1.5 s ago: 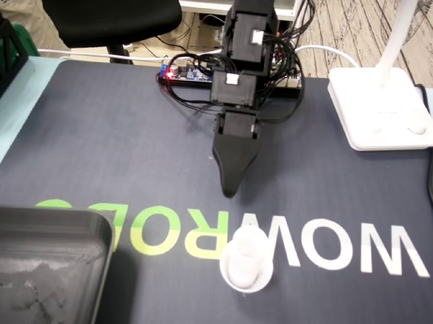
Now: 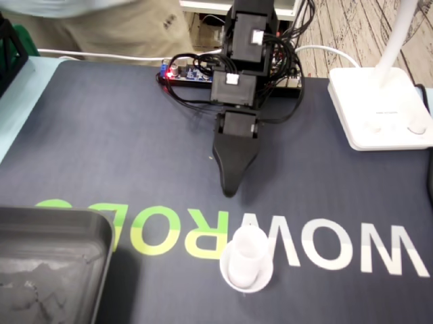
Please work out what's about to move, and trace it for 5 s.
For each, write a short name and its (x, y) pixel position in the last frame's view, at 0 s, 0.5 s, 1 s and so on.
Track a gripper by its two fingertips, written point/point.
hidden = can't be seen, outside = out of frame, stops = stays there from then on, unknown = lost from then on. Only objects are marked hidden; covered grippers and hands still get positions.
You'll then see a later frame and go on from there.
black robot gripper: (228, 195)/(230, 196) (228, 195)/(230, 196) (228, 195)/(230, 196) (228, 195)/(230, 196) (228, 195)/(230, 196) (228, 195)/(230, 196) (228, 195)/(230, 196) (227, 195)/(232, 197) (221, 195)/(246, 197) (209, 190)/(277, 190) (210, 225)/(281, 227)

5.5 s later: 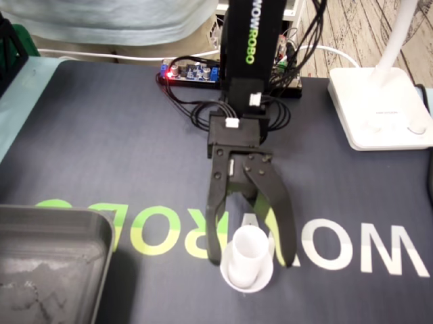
white plastic tube: (247, 257) (247, 257) (247, 257) (247, 257) (245, 256) (239, 252) (244, 252) (244, 239) hidden hidden hidden
black robot gripper: (216, 264)/(286, 266) (219, 284)/(286, 286) (229, 291)/(289, 291) (229, 288)/(282, 291) (223, 285)/(267, 289) (223, 285)/(254, 289) (229, 286)/(259, 288) (227, 281)/(266, 284) outside outside outside

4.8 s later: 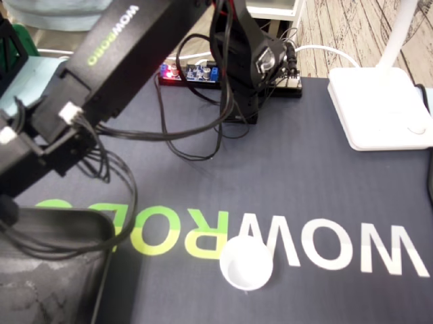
white plastic tube: hidden hidden hidden hidden (164, 192) (232, 214) (253, 249) (254, 263) (254, 270) (251, 270) (249, 265)
black robot gripper: outside outside outside outside (116, 217)/(133, 216) (208, 253)/(245, 256) (235, 294)/(270, 297) (236, 307)/(269, 311) (236, 313)/(268, 316) (236, 309)/(270, 311) (245, 286)/(298, 285)

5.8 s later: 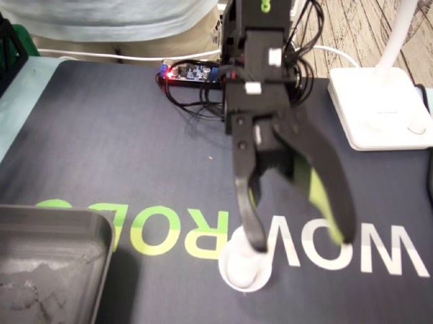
black robot gripper: (260, 250)/(344, 244) (239, 220)/(280, 220) (222, 195)/(229, 200) (225, 194)/(230, 197) (231, 194)/(237, 198) stops

